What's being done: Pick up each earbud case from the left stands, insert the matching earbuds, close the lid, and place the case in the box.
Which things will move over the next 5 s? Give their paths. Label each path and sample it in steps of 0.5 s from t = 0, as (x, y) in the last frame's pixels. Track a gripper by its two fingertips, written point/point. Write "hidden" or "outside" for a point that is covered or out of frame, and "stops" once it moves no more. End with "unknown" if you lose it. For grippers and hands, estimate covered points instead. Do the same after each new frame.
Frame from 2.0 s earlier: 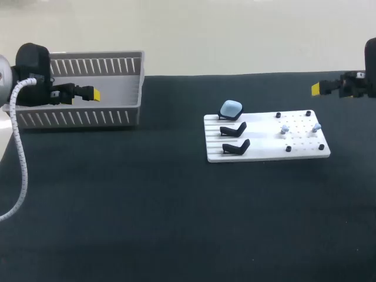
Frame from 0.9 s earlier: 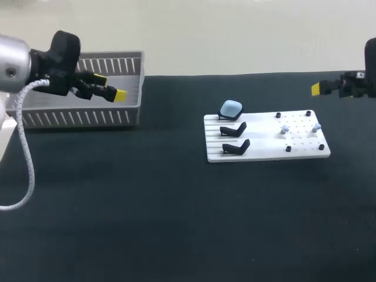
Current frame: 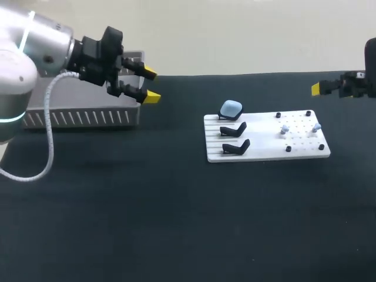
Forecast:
robot's left gripper: (154, 78)/(158, 100) (155, 77)/(157, 98) (172, 75)/(170, 100) (190, 84)/(187, 107) (198, 99)/(196, 121) (204, 101)/(203, 122) (209, 101)/(208, 120) (214, 103)/(213, 119) (218, 104)/(217, 119) (223, 105)/(222, 117) (225, 106)/(224, 117)

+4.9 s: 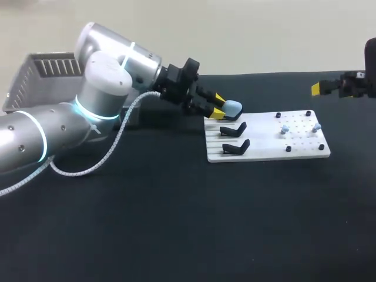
light blue earbud case: (231, 109) (231, 109) (231, 109) (231, 109) (231, 109) (232, 100) (233, 88) (232, 88) (229, 94) (233, 96) (234, 97)
robot's left gripper: (224, 106)/(223, 117) (226, 107)/(225, 119) (227, 107)/(226, 118) (229, 107)/(228, 117) (229, 108)/(228, 115) (229, 103)/(228, 109) (231, 87)/(229, 94) (229, 86)/(228, 94) (227, 94)/(226, 102) (231, 95)/(230, 104) (232, 95)/(231, 104)

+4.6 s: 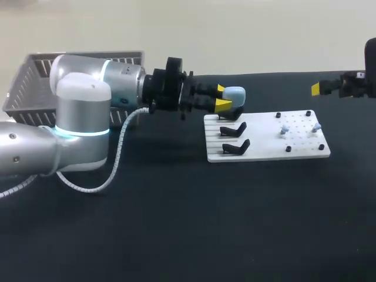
robot's right gripper: (314, 92)/(340, 95) (314, 92)/(340, 95) (302, 101)/(328, 99) (275, 109)/(302, 106) (252, 109)/(278, 104) (242, 104)/(268, 99) (238, 104)/(264, 99) (237, 102)/(263, 98) (239, 98)/(265, 95) (245, 89)/(271, 83) (287, 113)/(318, 104)

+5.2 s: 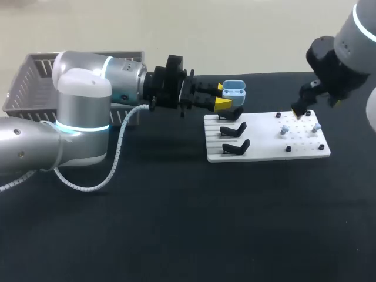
light blue earbud: (317, 127) (317, 127) (317, 127) (317, 127) (317, 127) (317, 127) (317, 127) (316, 125) (307, 120) (291, 118) (279, 111)
robot's right gripper: (299, 117)/(330, 105) (309, 128)/(338, 112) (311, 129)/(328, 120) (315, 129)/(328, 124) (314, 131)/(325, 126) (313, 130)/(323, 126) (314, 130)/(322, 127) (315, 127)/(321, 125) (306, 121)/(313, 120) (285, 118)/(292, 116) (281, 115)/(289, 114)

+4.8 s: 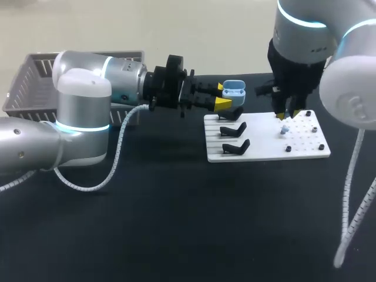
light blue earbud: (287, 116) (267, 104) (252, 96) (247, 91) (241, 86) (238, 85) (237, 86) (238, 87) (238, 89) (239, 91) (239, 92)
robot's right gripper: (283, 117)/(291, 115) (262, 105)/(270, 105) (250, 97)/(258, 98) (248, 92)/(256, 94) (242, 86)/(248, 89) (236, 84)/(243, 87) (236, 86)/(243, 89) (237, 87)/(244, 89) (238, 87)/(244, 90) (232, 83)/(247, 90) (243, 85)/(283, 96)

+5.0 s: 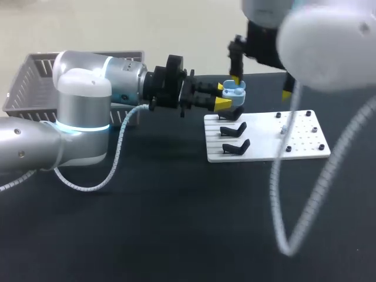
light blue earbud: (285, 129) (285, 129) (285, 129) (285, 129) (285, 129) (285, 129) (285, 129) (285, 129) (285, 129) (288, 124) (294, 110)
robot's right gripper: (243, 85)/(283, 96) (279, 96)/(318, 109) (285, 110)/(320, 125) (287, 123)/(307, 132) (282, 124)/(297, 130) (281, 126)/(295, 132) (281, 128)/(293, 133) (282, 129)/(293, 133) (282, 130)/(291, 133) (284, 128)/(290, 131) (292, 111)/(298, 114)

